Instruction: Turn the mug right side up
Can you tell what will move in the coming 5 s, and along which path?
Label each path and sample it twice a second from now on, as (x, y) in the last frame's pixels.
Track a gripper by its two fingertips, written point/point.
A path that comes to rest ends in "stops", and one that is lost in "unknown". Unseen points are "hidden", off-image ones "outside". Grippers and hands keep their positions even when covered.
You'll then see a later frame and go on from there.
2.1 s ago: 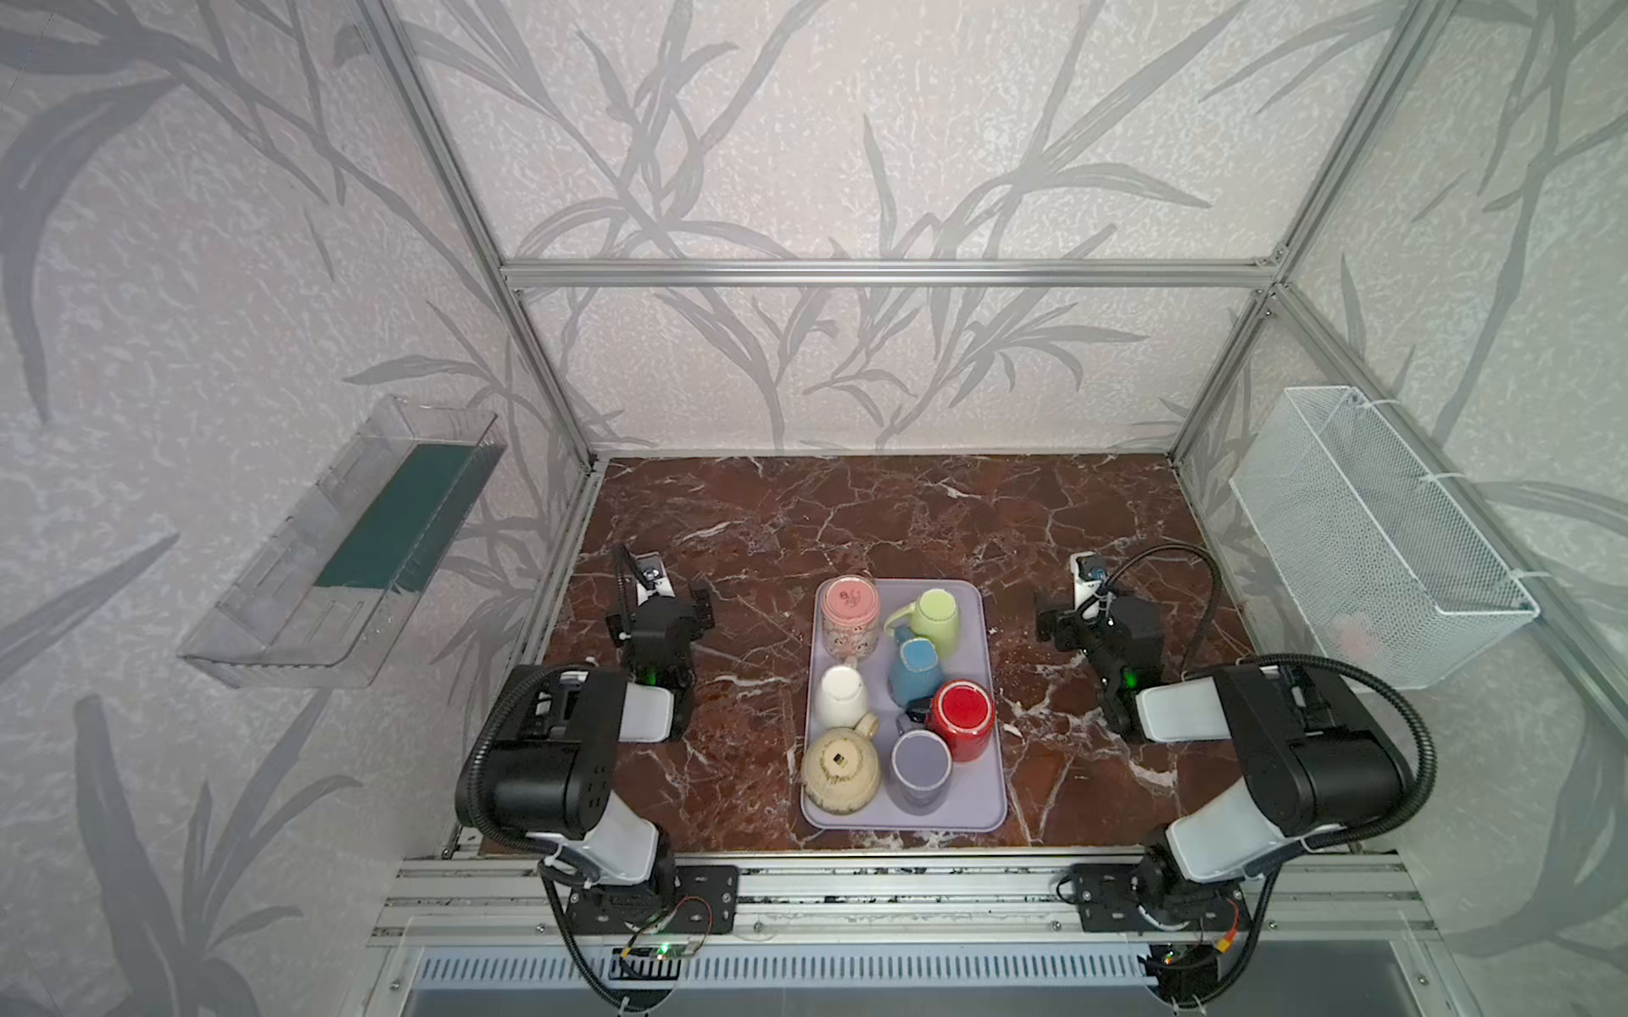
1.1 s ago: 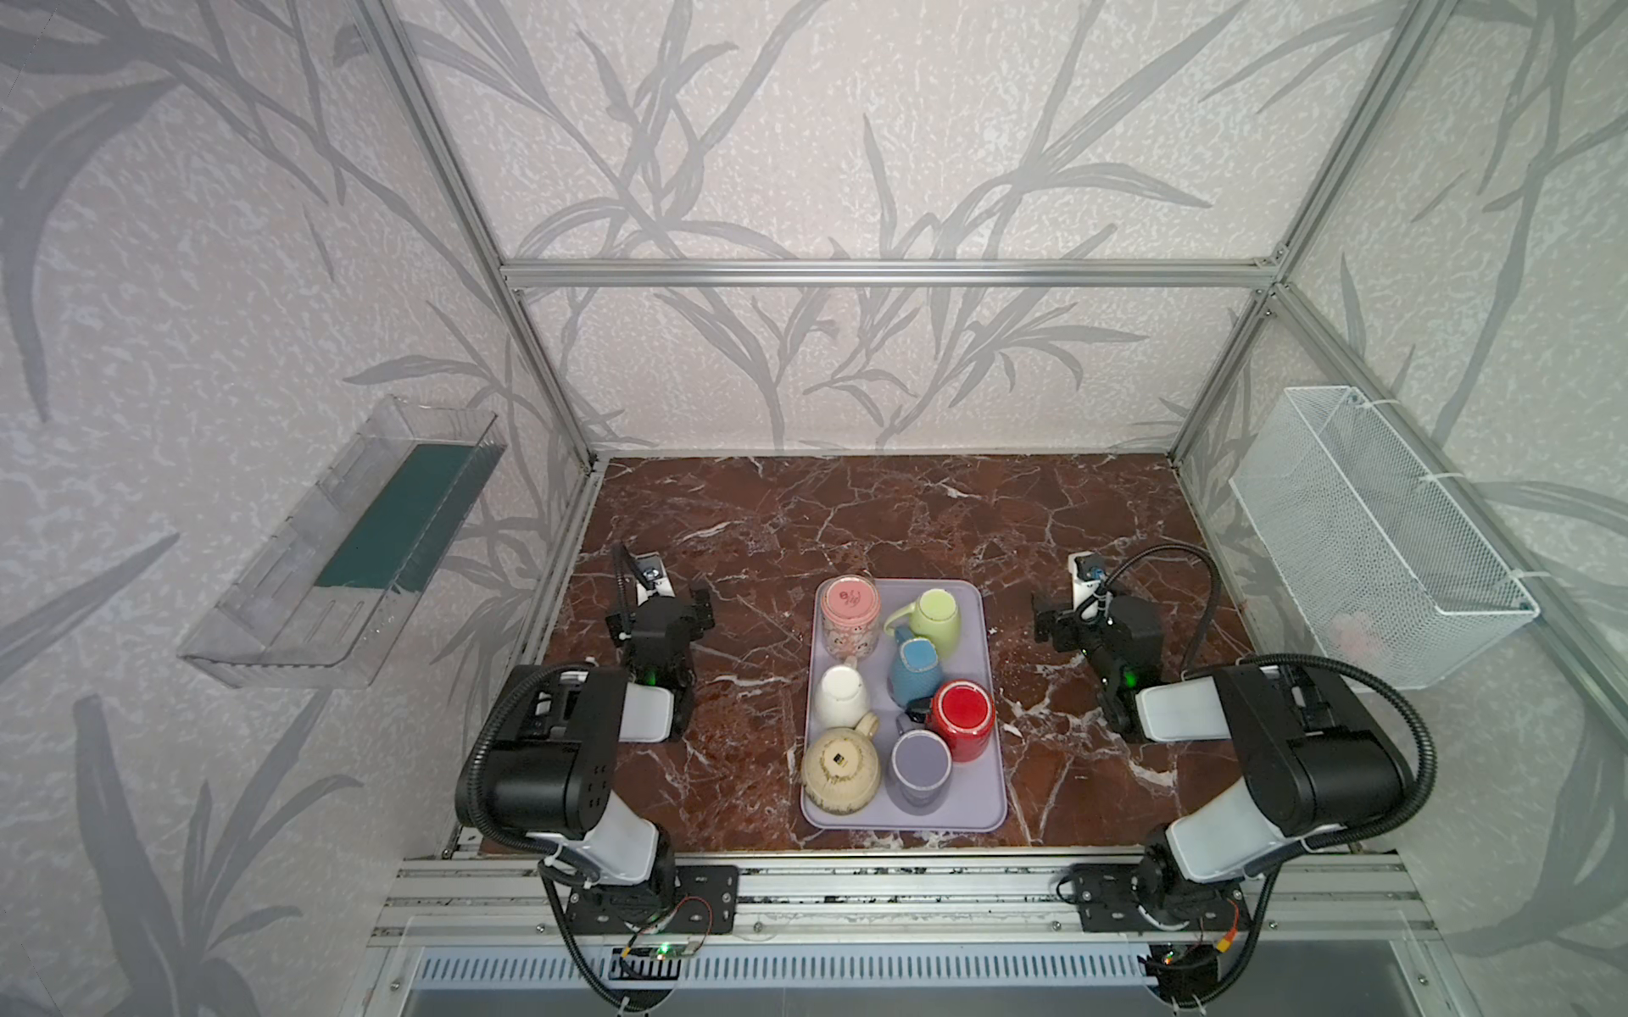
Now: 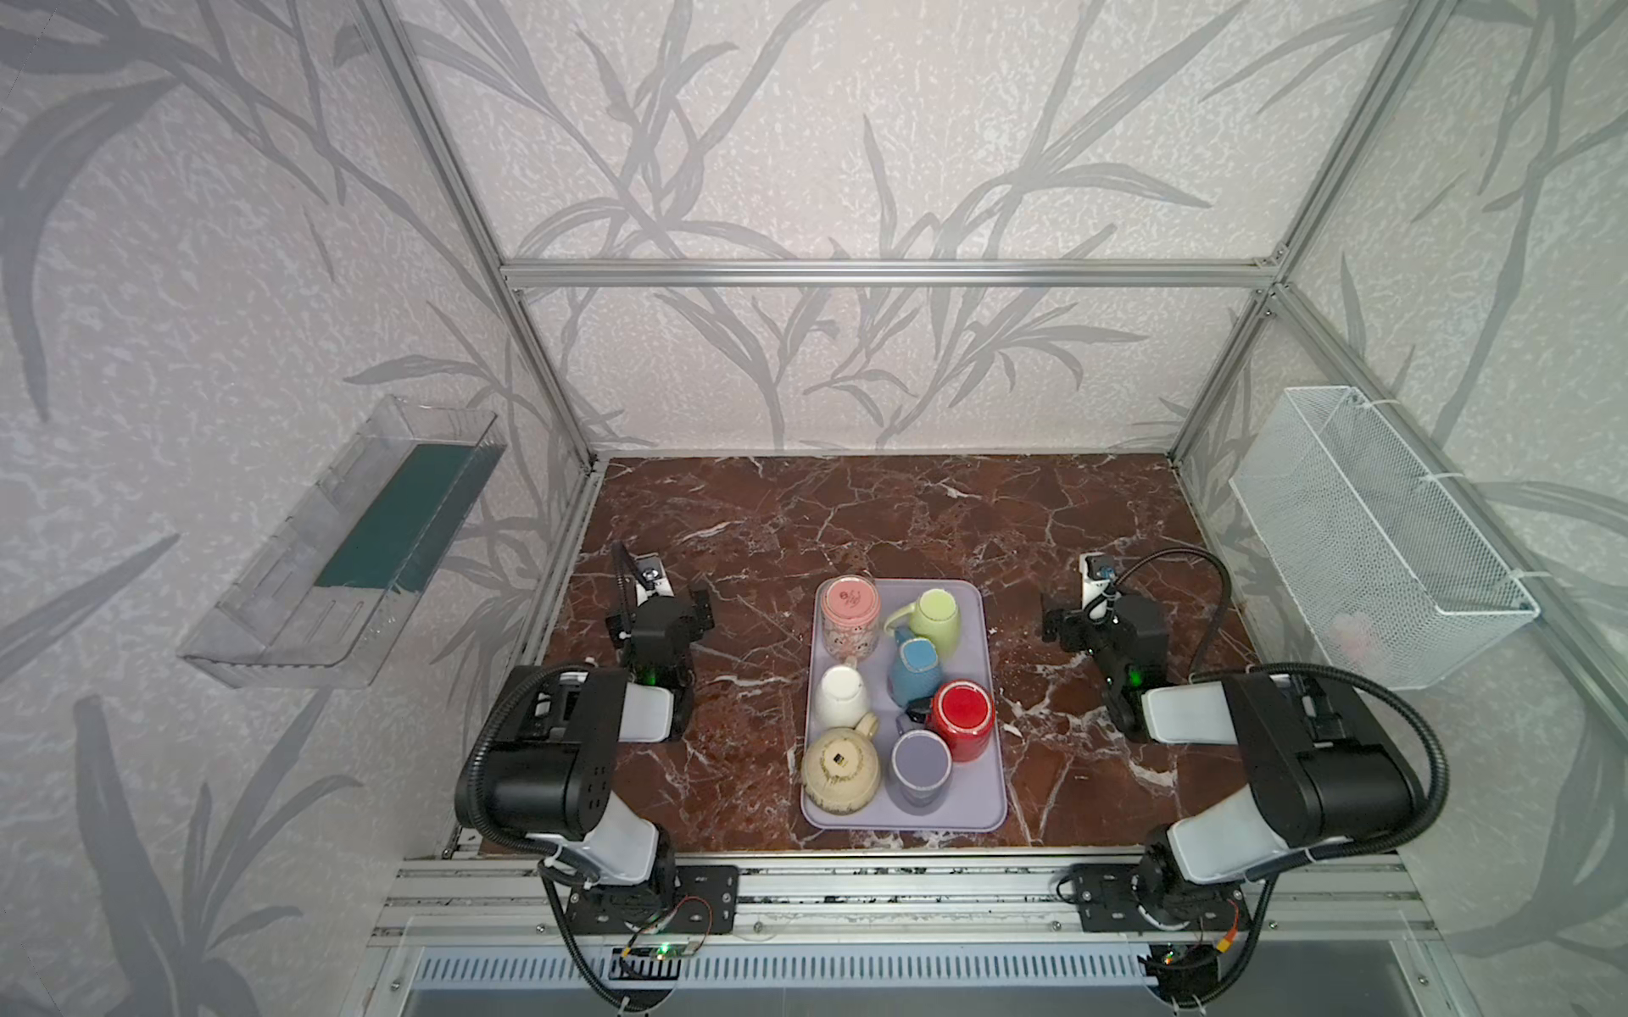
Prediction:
robot's left gripper: (623, 600)/(684, 585) (621, 508)/(690, 494) (728, 589)/(789, 599) (748, 629)/(787, 631) (767, 631)/(804, 630) (774, 634)/(810, 634) (782, 615)/(824, 619) (827, 596)/(866, 613) (887, 562)/(913, 584) (909, 568)/(926, 586) (912, 588)/(927, 608)
robot's right gripper: (1043, 594)/(1104, 586) (1056, 551)/(1117, 552) (977, 577)/(1015, 572) (922, 580)/(951, 567) (929, 605)/(965, 589) (933, 634)/(976, 615) (948, 619)/(990, 609) (959, 623)/(1000, 619) (987, 629)/(1022, 627) stops

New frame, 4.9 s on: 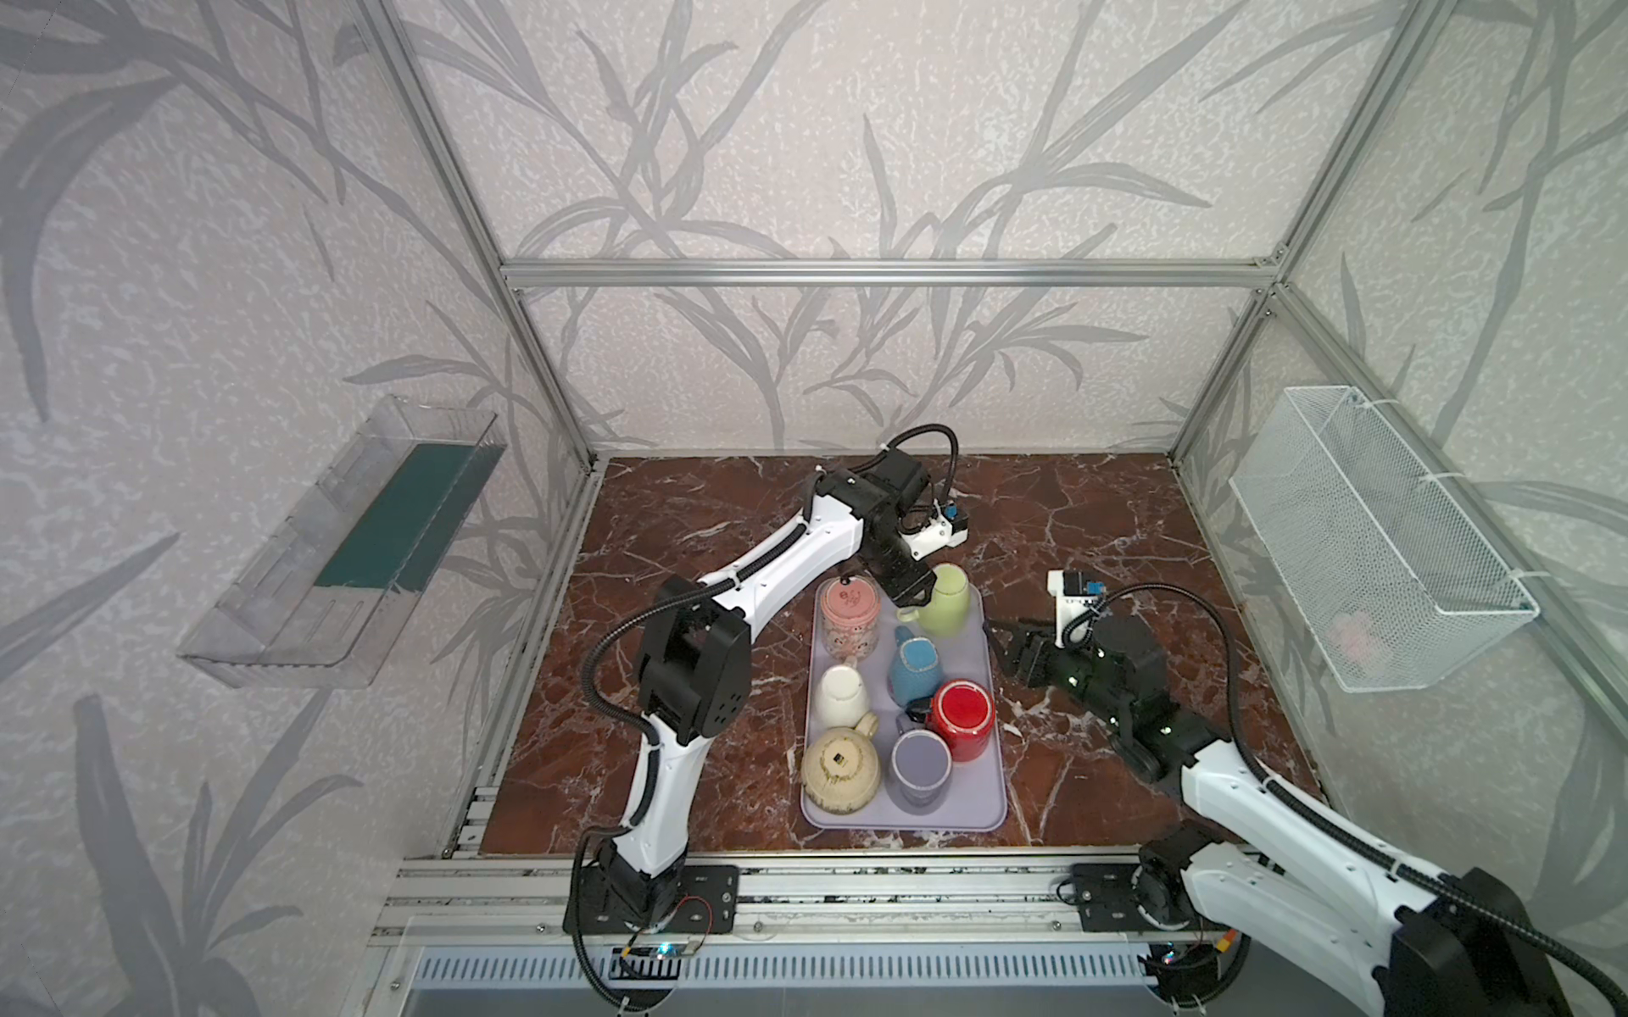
light green mug: (941, 600) (941, 600) (943, 600) (946, 600) (949, 600) (951, 605) (951, 583) (951, 561) (951, 539) (959, 503) (934, 478)
robot's left gripper: (912, 584)/(928, 604) (916, 590)/(929, 609) (919, 597)/(928, 610) (916, 606)/(923, 617) (922, 606)/(924, 609) (921, 611)/(923, 614) (930, 586)/(932, 589) (921, 578)/(924, 580) (933, 571)/(937, 571) (953, 534)/(956, 534) (929, 516)/(931, 516)
robot's right gripper: (986, 623)/(1019, 622) (984, 621)/(1016, 619) (976, 624)/(1007, 623) (972, 625)/(1002, 625) (974, 623)/(1003, 622) (981, 624)/(1012, 622) (1000, 618)/(1030, 617) (991, 619)/(1016, 616) (990, 622)/(1004, 612) (974, 583)/(976, 577) (990, 543)/(995, 540)

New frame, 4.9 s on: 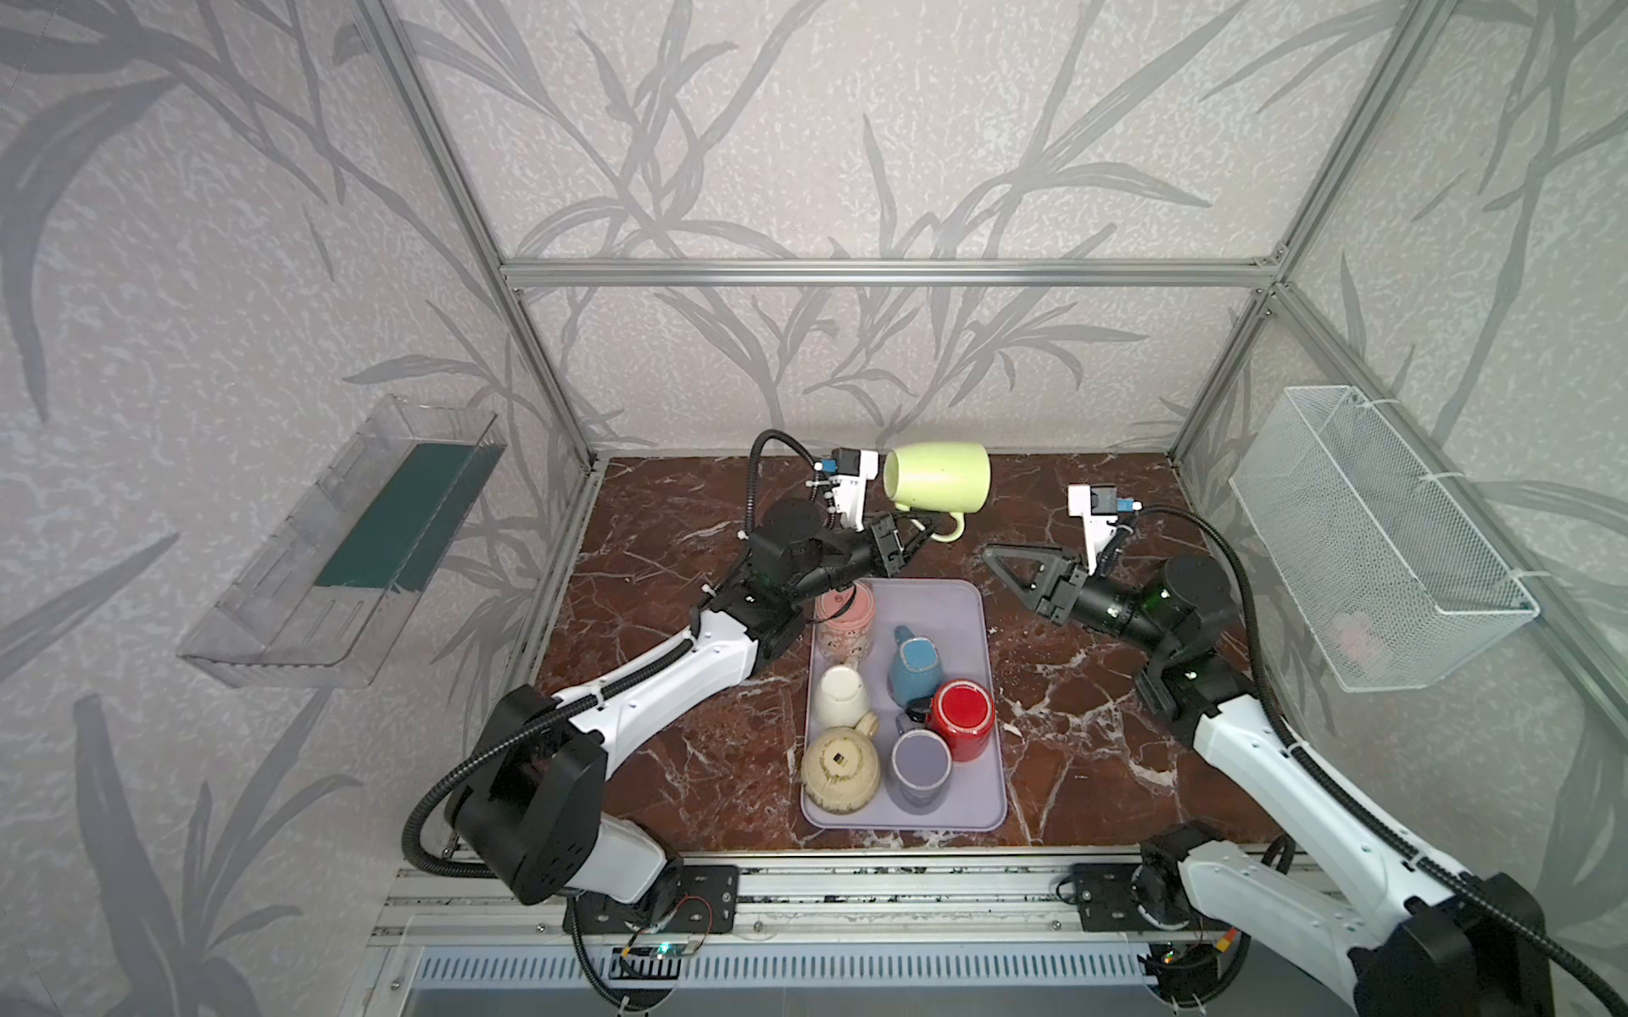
light green mug: (936, 481) (923, 470) (934, 452) (942, 442) (945, 442) (946, 447) (946, 445) (946, 447) (946, 489) (950, 514) (980, 527)
robot's left gripper: (935, 517)/(937, 517) (929, 509)/(930, 509) (939, 489)/(941, 489) (950, 477)/(951, 477) (950, 479)/(952, 478) (954, 483)/(956, 482) (954, 483)/(956, 482) (955, 482)/(956, 481) (954, 531)/(960, 527) (945, 551)/(956, 547) (926, 544)/(943, 544)
robot's right gripper: (985, 550)/(989, 546) (972, 532)/(977, 533) (968, 508)/(970, 509) (978, 481)/(979, 482) (971, 473)/(971, 476) (961, 481)/(963, 482) (958, 481)/(959, 482) (958, 480)/(959, 482) (959, 527)/(961, 530) (967, 536)/(969, 539) (991, 550)/(994, 554)

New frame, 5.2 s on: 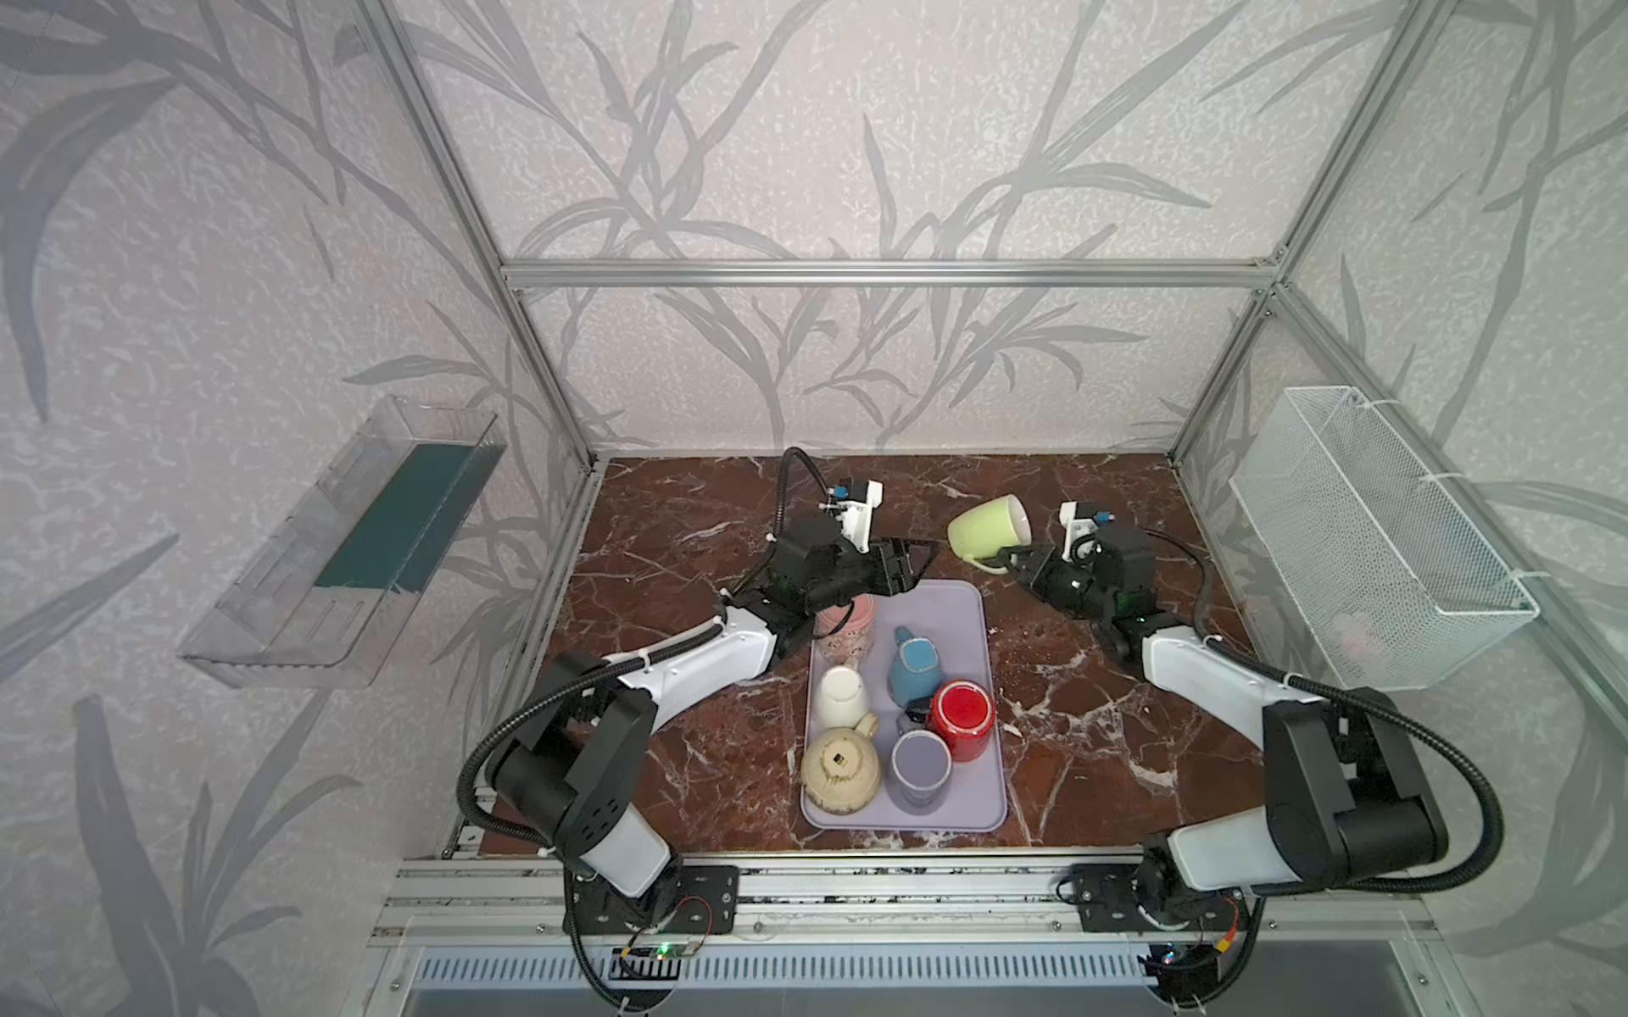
light green mug: (989, 531) (1033, 498) (1053, 516) (1065, 518) stops
robot's left gripper: (906, 546)/(937, 547) (872, 555)/(923, 559) (869, 557)/(922, 564) (869, 561)/(922, 569) (870, 565)/(922, 573) (864, 561)/(917, 572) (858, 587)/(893, 597) (886, 670)/(908, 684) (870, 680)/(905, 704) (891, 658)/(923, 680) (891, 667)/(919, 683)
robot's right gripper: (1001, 550)/(1006, 554) (1039, 516)/(1047, 518) (1056, 531)/(1066, 531) (1067, 536)/(1077, 536) (1068, 537)/(1085, 537) (1062, 532)/(1100, 536) (1046, 535)/(1085, 540) (1016, 601)/(1049, 603) (1006, 632)/(1037, 635) (1009, 620)/(1038, 623) (1016, 616)/(1045, 618)

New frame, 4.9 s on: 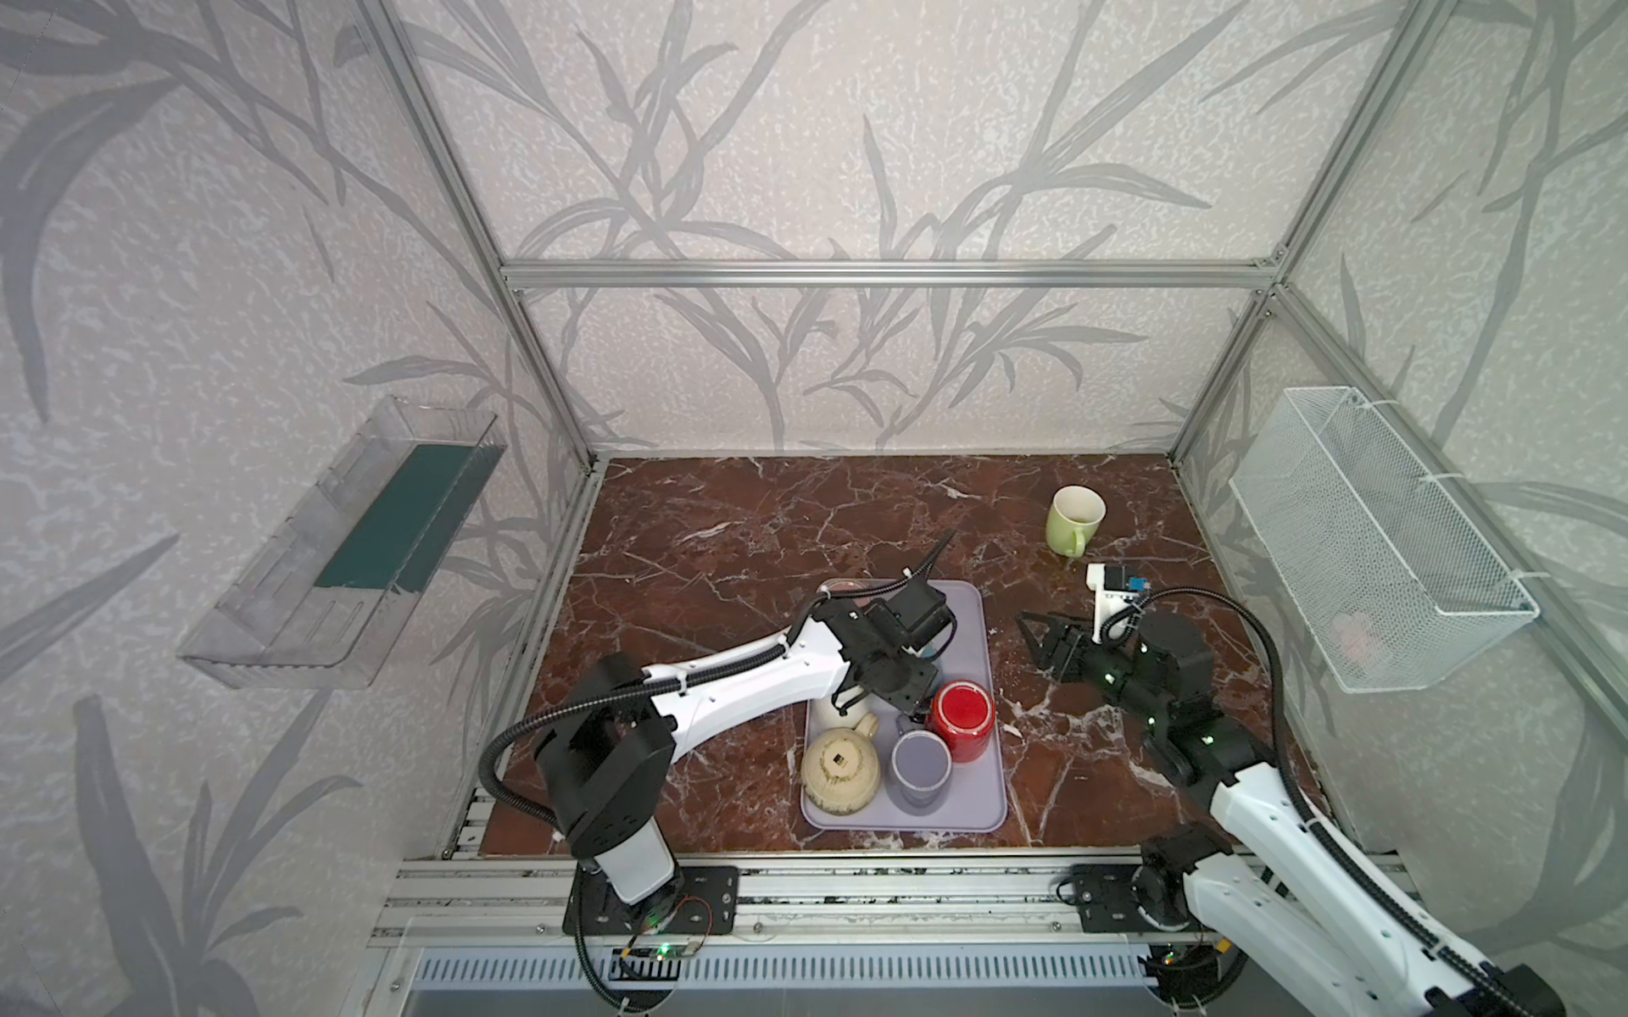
blue mug: (916, 669) (921, 664) (923, 659) (936, 648) (948, 636) stops
robot's left gripper: (888, 670)/(918, 688) (900, 661)/(922, 672) (906, 656)/(924, 665) (921, 643)/(936, 650) (937, 632)/(951, 638) (943, 624)/(962, 632) (913, 574)/(935, 580) (928, 563)/(947, 569) (934, 585)/(948, 591) (924, 607)/(936, 612) (918, 610)/(930, 614)
robot's right gripper: (1017, 615)/(1046, 616) (1013, 621)/(1042, 623) (1010, 620)/(1041, 623) (1005, 604)/(1036, 608) (1007, 596)/(1039, 599) (1002, 583)/(1036, 586) (995, 604)/(1028, 604) (975, 642)/(1004, 639) (957, 656)/(983, 653) (954, 657)/(981, 656) (958, 637)/(985, 638)

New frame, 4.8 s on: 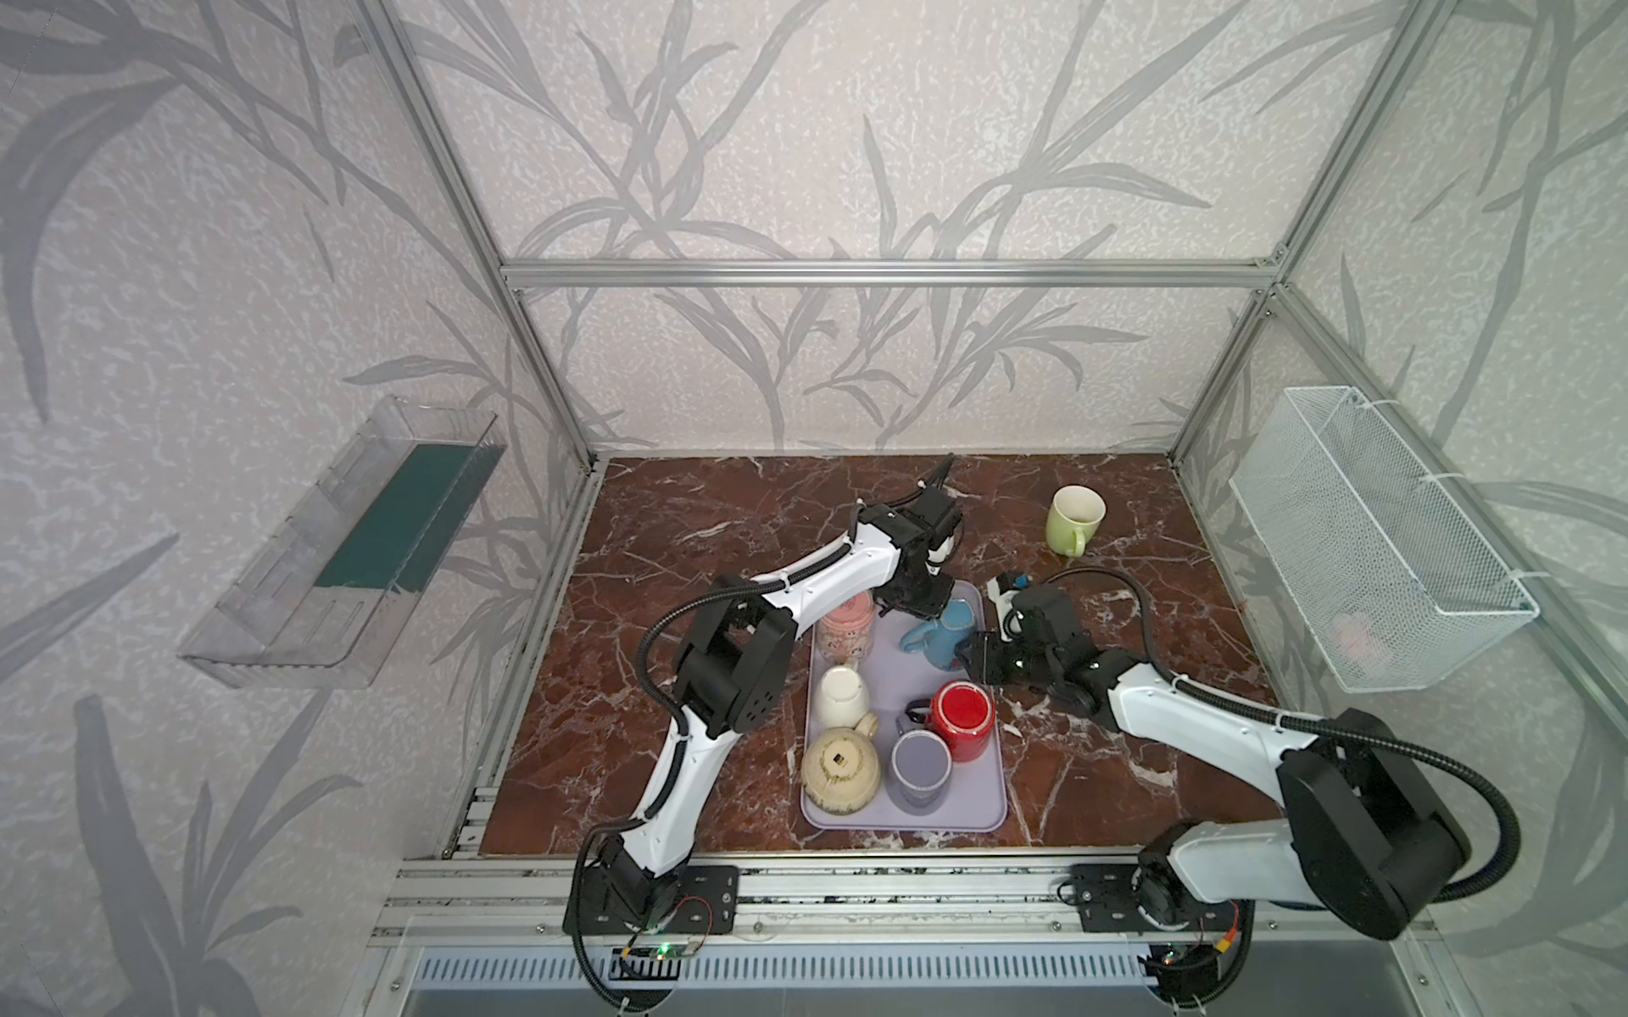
robot's left gripper: (921, 608)/(933, 613) (905, 611)/(921, 616) (883, 589)/(908, 602) (863, 626)/(899, 657) (902, 597)/(935, 628) (917, 615)/(939, 636) (920, 626)/(939, 644) stops
robot's right gripper: (957, 648)/(985, 649) (961, 633)/(988, 634) (965, 625)/(992, 626) (967, 628)/(994, 627) (996, 610)/(1024, 611) stops

